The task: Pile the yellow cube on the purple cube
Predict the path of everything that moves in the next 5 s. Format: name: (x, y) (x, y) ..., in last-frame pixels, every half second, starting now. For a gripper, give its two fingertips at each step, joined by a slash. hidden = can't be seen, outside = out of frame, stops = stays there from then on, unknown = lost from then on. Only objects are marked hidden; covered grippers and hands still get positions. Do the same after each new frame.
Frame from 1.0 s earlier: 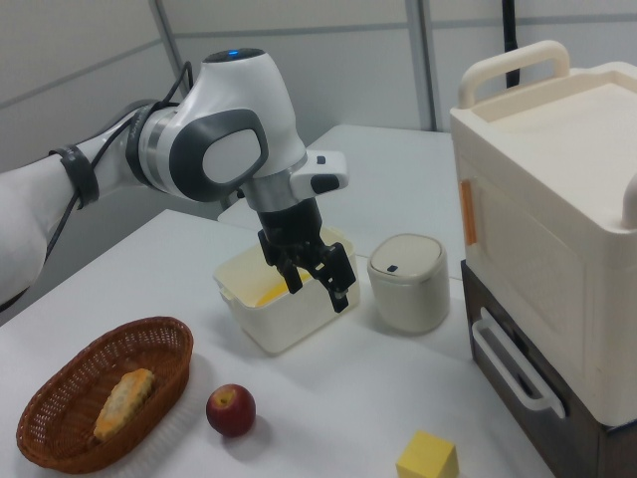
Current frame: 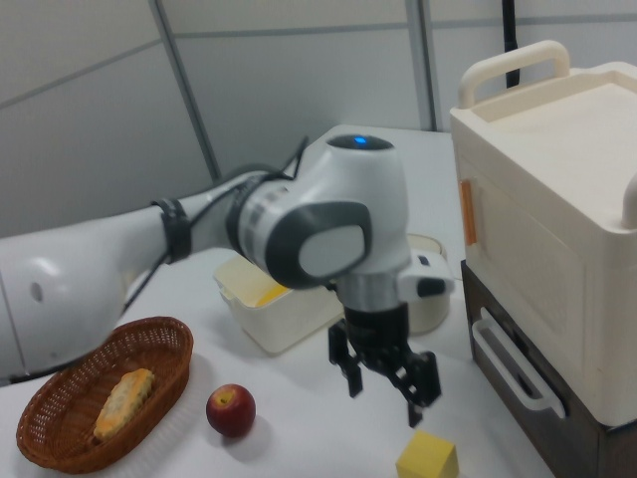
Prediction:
yellow cube: (428, 463) (428, 463) (426, 462) (416, 455) (395, 441) (379, 431) hidden hidden hidden hidden hidden
gripper: (414, 422)/(360, 396) (446, 461)/(391, 434) (450, 472)/(400, 447) (438, 456)/(409, 443) (397, 407)/(367, 395) (389, 452)/(353, 437) outside outside outside outside (366, 382)/(306, 369)

